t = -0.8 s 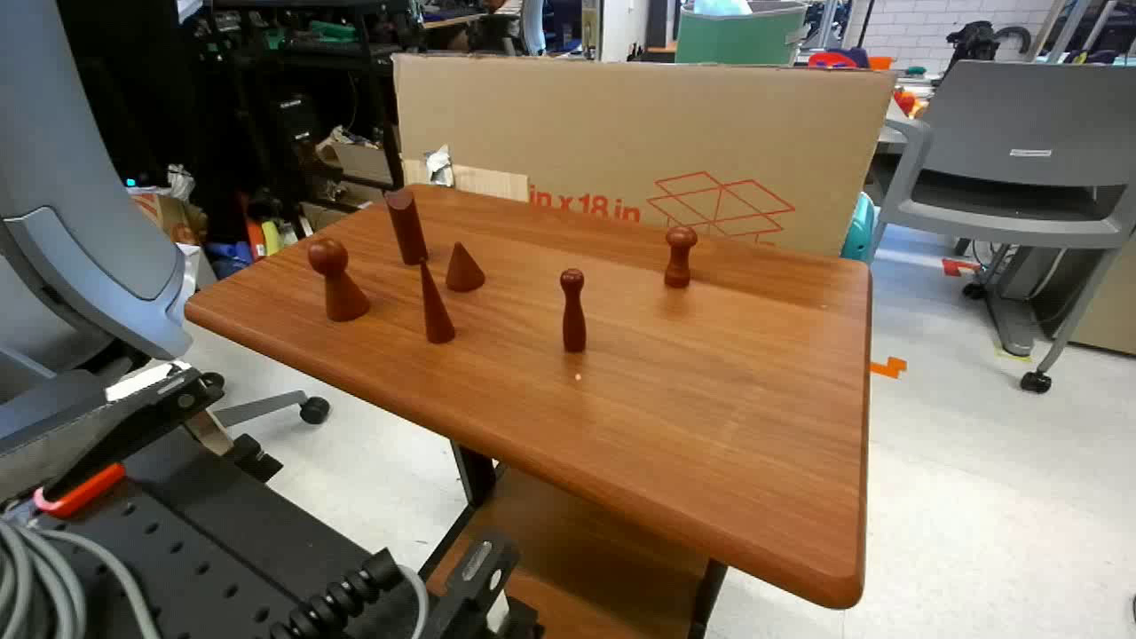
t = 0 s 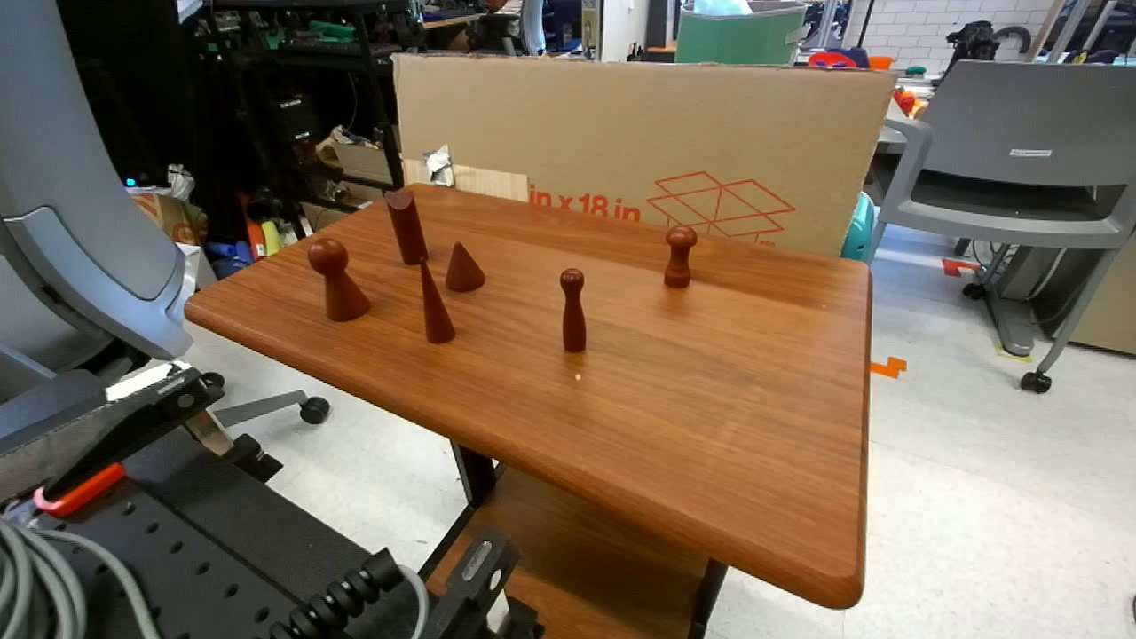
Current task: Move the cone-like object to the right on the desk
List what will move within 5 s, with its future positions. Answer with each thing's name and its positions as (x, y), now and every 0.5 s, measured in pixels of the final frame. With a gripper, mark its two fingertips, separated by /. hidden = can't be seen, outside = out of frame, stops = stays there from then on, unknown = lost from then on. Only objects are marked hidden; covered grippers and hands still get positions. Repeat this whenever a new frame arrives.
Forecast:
tall slender wooden cone: (435, 309) (435, 309) (435, 309) (437, 308) (462, 288) (487, 268) (540, 233) (651, 188) (685, 258) (685, 275) (683, 289)
gripper: outside (379, 86)/(264, 64) (450, 226)/(350, 203) (481, 281)/(395, 260) (463, 319)/(428, 311) (463, 320)/(442, 315) (547, 243)/(524, 231) (667, 205)/(643, 190) (692, 284)/(676, 269) (704, 301)/(692, 286) (689, 314)/(673, 293)

